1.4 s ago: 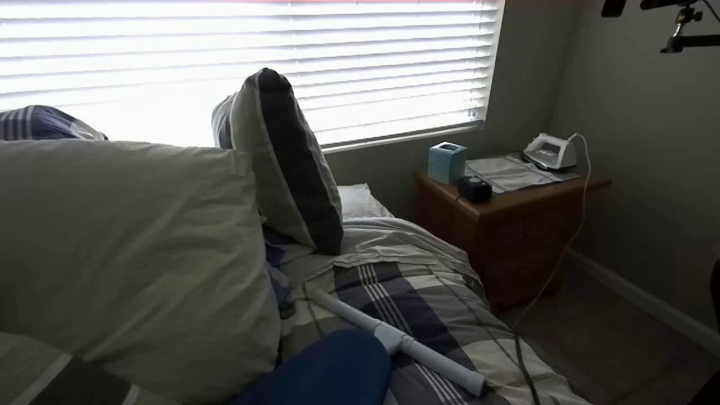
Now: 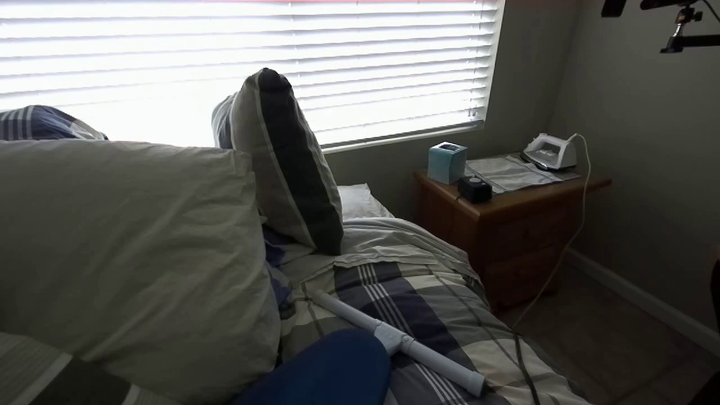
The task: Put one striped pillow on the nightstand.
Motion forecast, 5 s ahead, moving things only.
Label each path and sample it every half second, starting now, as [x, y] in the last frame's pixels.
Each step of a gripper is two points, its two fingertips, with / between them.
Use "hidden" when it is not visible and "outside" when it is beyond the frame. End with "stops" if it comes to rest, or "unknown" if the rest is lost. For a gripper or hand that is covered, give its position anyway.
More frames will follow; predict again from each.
gripper: [611, 17]/outside [611, 17]/outside [611, 17]/outside [608, 16]/outside [511, 9]/outside [408, 7]/outside [355, 12]/[314, 2] [352, 10]/outside [342, 25]/[300, 17] [310, 56]/[267, 52] [291, 84]/[250, 82]

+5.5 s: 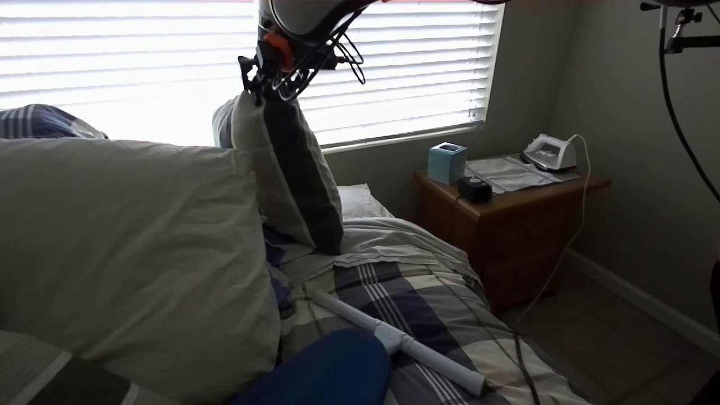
gray striped pillow: [279, 163] [280, 163] [285, 151] [298, 112] [309, 85] [330, 55] [326, 63] [358, 62] [420, 52] [463, 46] [486, 43]
gripper: [285, 102]/[257, 102] [276, 103]/[267, 104] [278, 76]/[273, 76] [282, 10]/[277, 10] outside outside outside outside outside outside outside

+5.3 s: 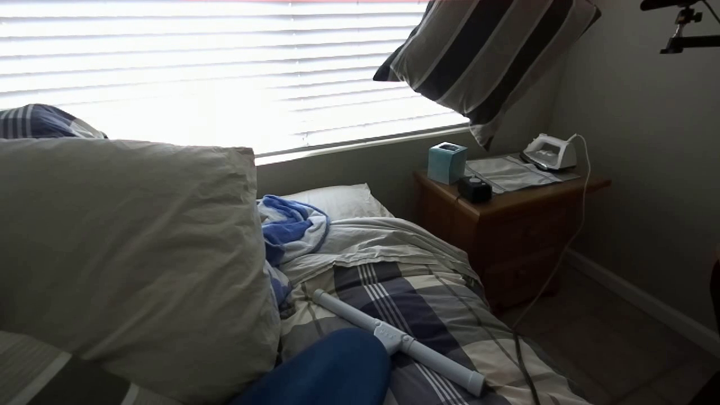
gray striped pillow: [488, 44] [486, 48] [499, 60] [519, 67] [540, 73] [545, 86] [541, 101] [541, 111] [555, 114] [556, 119] [557, 124]
gripper: outside outside outside outside outside outside [548, 19]/[545, 21] [557, 31]/[554, 33] [574, 34]/[571, 37] [578, 37]/[575, 40] [576, 41]/[572, 43]

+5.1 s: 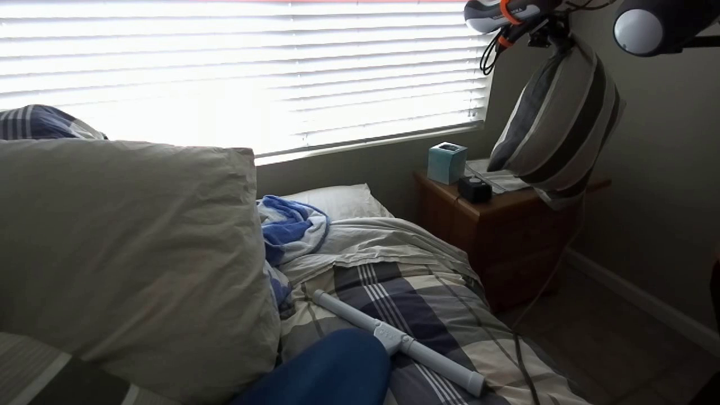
gray striped pillow: [557, 125] [547, 135] [542, 139] [538, 141] [538, 142] [528, 143] [518, 144] [508, 149] [500, 155] stops
light blue tissue box: [447, 163] [447, 163] [447, 163] [447, 163] [447, 163] [447, 163] [447, 163] [444, 162] [413, 190] hidden hidden
gripper: [574, 45]/[570, 47] [557, 63]/[554, 65] [544, 69]/[541, 70] [530, 75]/[528, 75] [529, 75]/[527, 74] [507, 82]/[505, 82] [487, 86]/[486, 84] [480, 78]/[477, 71] [477, 78]/[468, 64] [508, 68]/[487, 61] [525, 53]/[495, 54]

